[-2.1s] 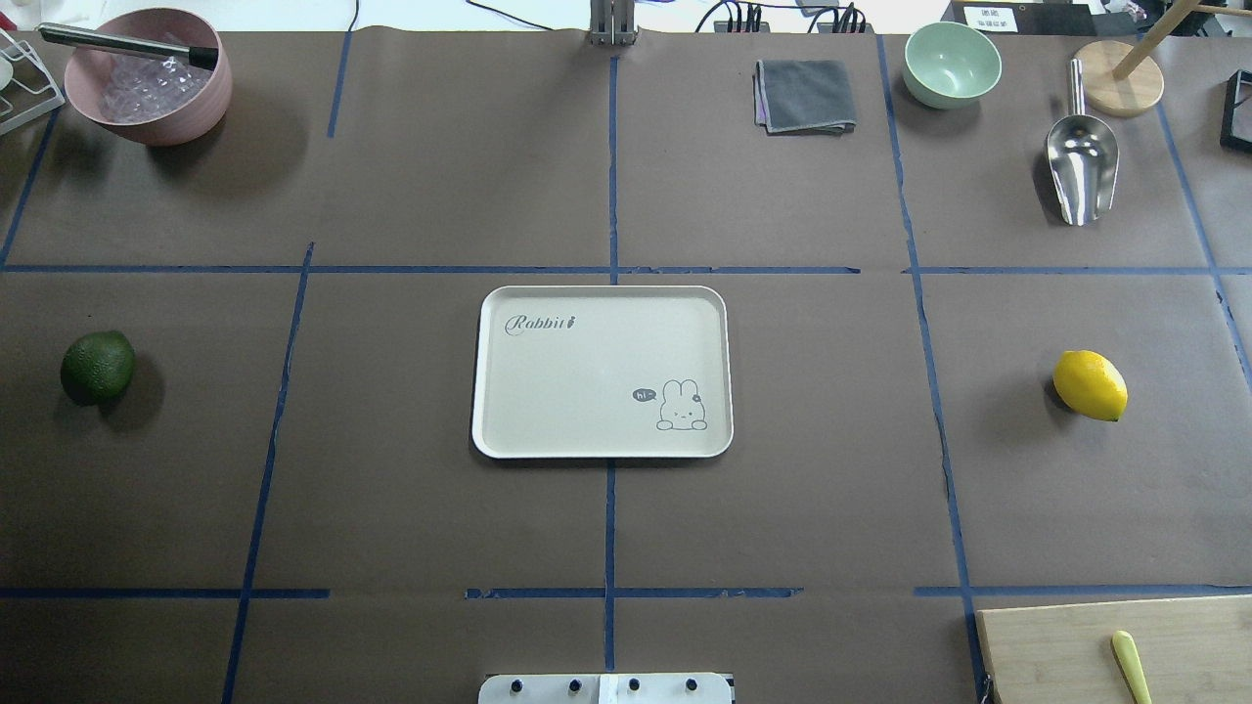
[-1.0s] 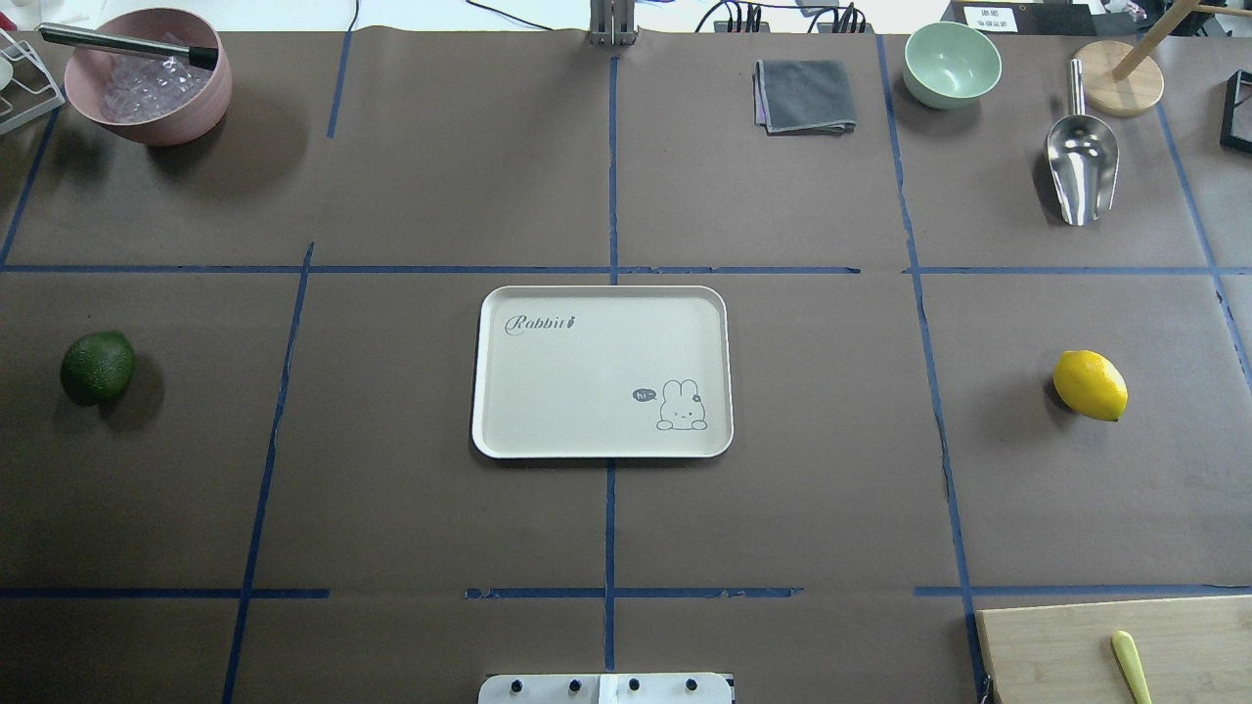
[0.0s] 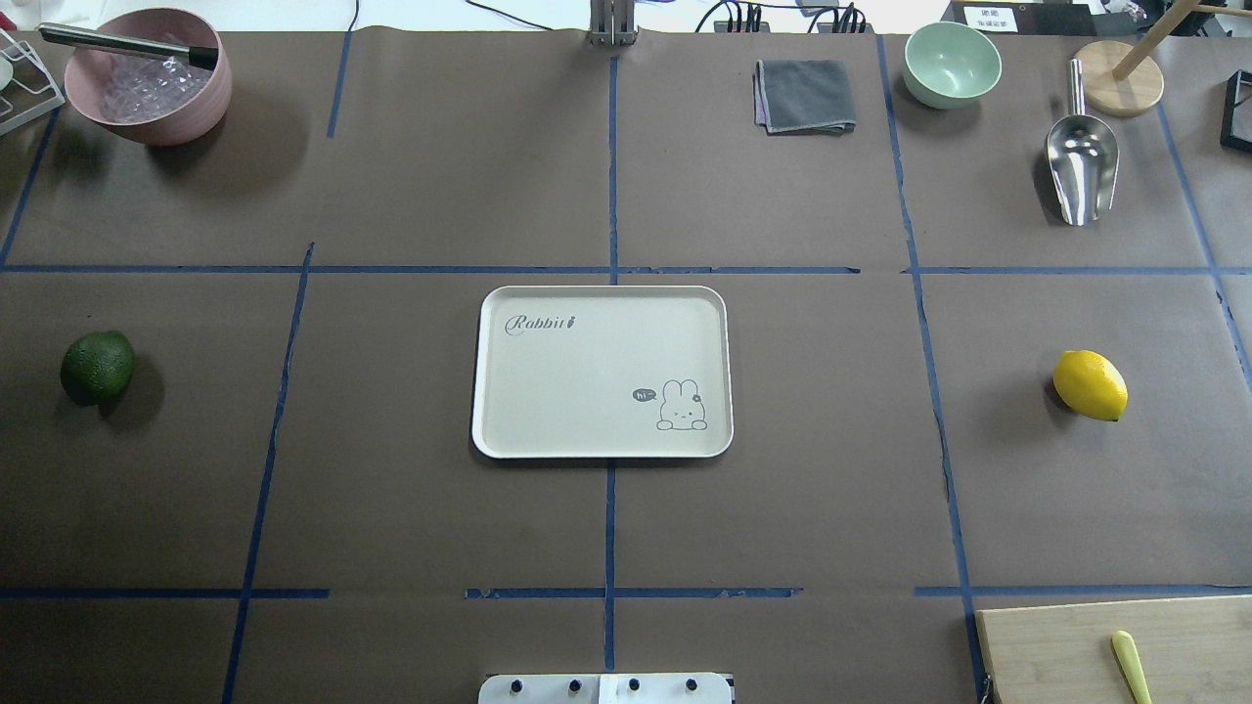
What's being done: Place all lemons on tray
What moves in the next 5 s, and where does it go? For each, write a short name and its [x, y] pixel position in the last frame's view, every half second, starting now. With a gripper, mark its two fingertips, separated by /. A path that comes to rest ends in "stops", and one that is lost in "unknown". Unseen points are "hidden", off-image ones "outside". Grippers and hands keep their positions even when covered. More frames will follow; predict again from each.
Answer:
yellow lemon: [1090, 385] [1090, 385] [1090, 385] [1090, 385] [1087, 387] [1083, 389] [1088, 371] [1091, 343] [1045, 285] [934, 308] [821, 333]
robot's left gripper: outside outside outside outside outside outside outside/[0, 273] outside/[60, 293] [21, 328]/[95, 332] [49, 357]/[120, 361] [61, 360]/[130, 364]
robot's right gripper: outside outside [1140, 290]/[1216, 293] [1090, 350]/[1163, 345] [1065, 383]/[1136, 372] [1051, 393]/[1116, 381] [1054, 383]/[1103, 374] [1062, 343]/[1114, 337] [1009, 279]/[1068, 276] [932, 245]/[995, 241] [785, 305]/[848, 302]

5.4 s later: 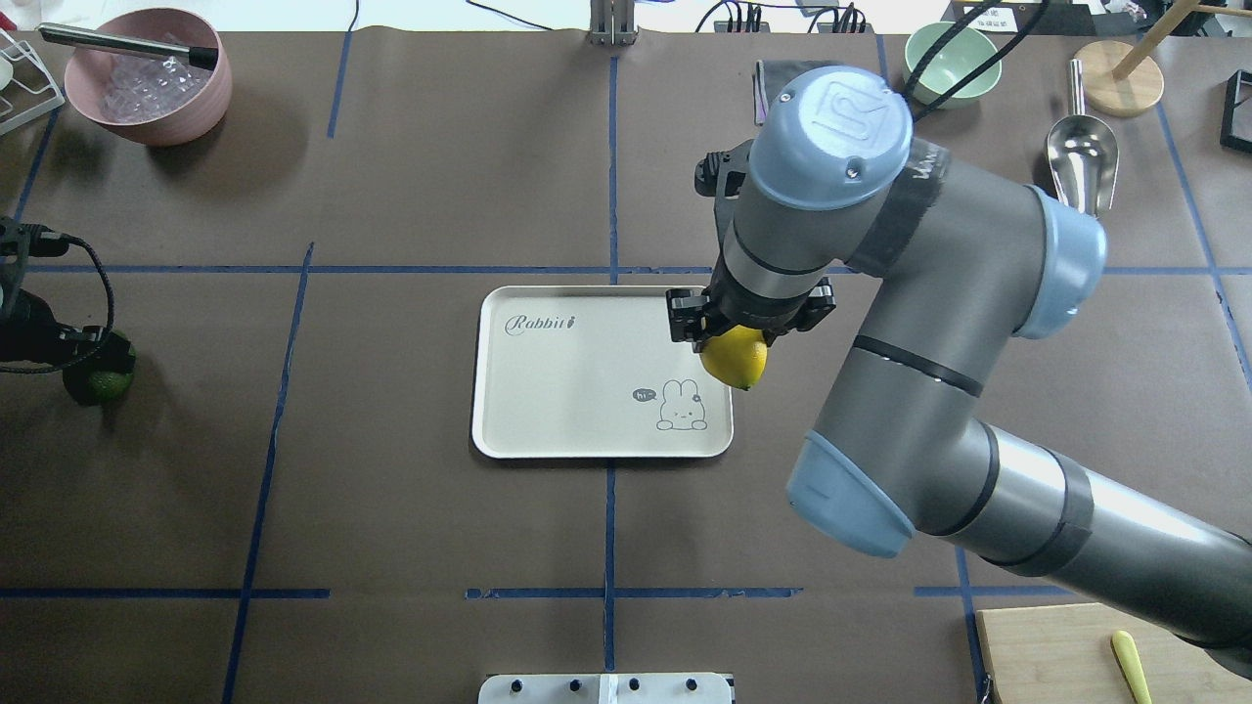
yellow lemon: [734, 352] [686, 361] [677, 356] stops
dark green lemon: [98, 368] [107, 359] [119, 353] [209, 365] [408, 413] [525, 385] [537, 371] [536, 361] stops
robot's left gripper: [76, 358]/[132, 361] [87, 345]/[139, 348] [94, 338]/[153, 334] [188, 356]/[246, 345] [382, 408]/[441, 396] [500, 381]/[553, 370] [515, 368]/[565, 358] [512, 358]/[562, 348] [470, 330]/[544, 318] [315, 290]/[399, 292] [63, 247]/[149, 262]
robot's right gripper: [700, 343]/[760, 338] [652, 355]/[708, 348] [649, 352]/[700, 346] [643, 344]/[697, 339] [654, 277]/[731, 277] [807, 235]/[890, 233] [945, 240]/[1029, 231] [998, 244]/[1084, 234] [1105, 260]/[1189, 242] outside outside

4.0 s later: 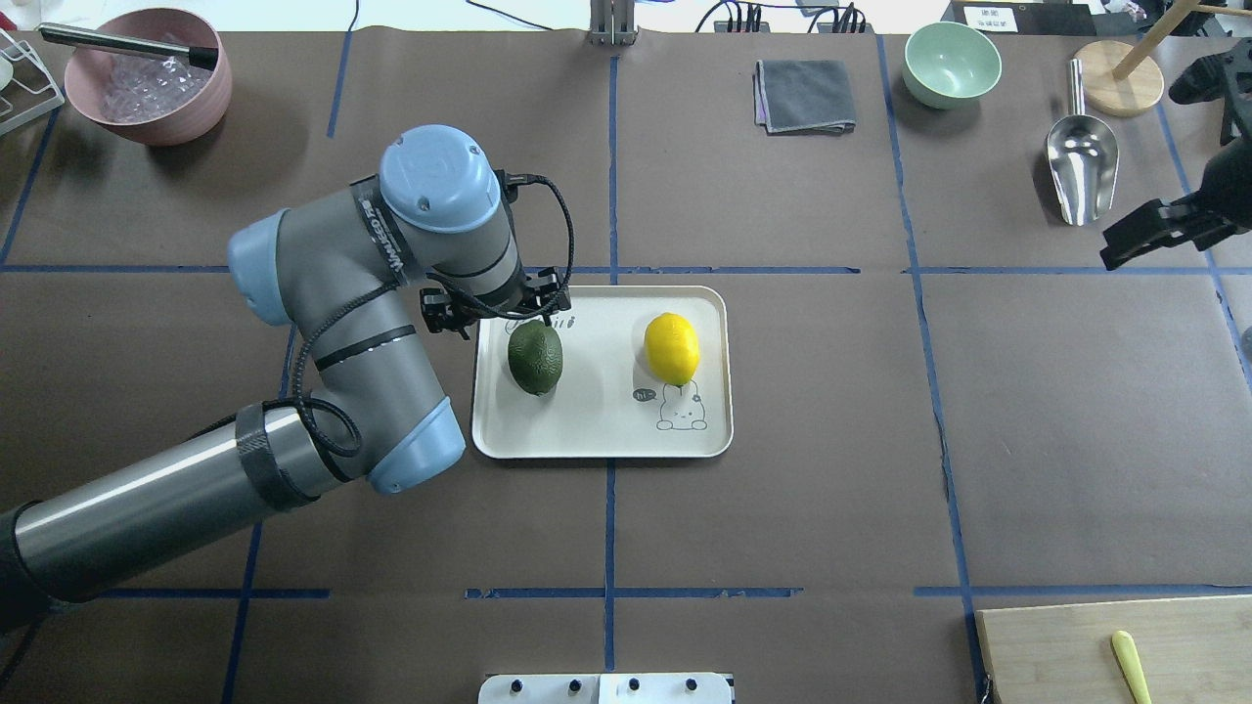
robot's left gripper: [469, 329]/[543, 317] [312, 290]/[396, 291] [58, 247]/[145, 262] outside outside outside outside outside stops
robot's right gripper: [1107, 260]/[1191, 243] outside outside outside outside outside outside outside outside stops

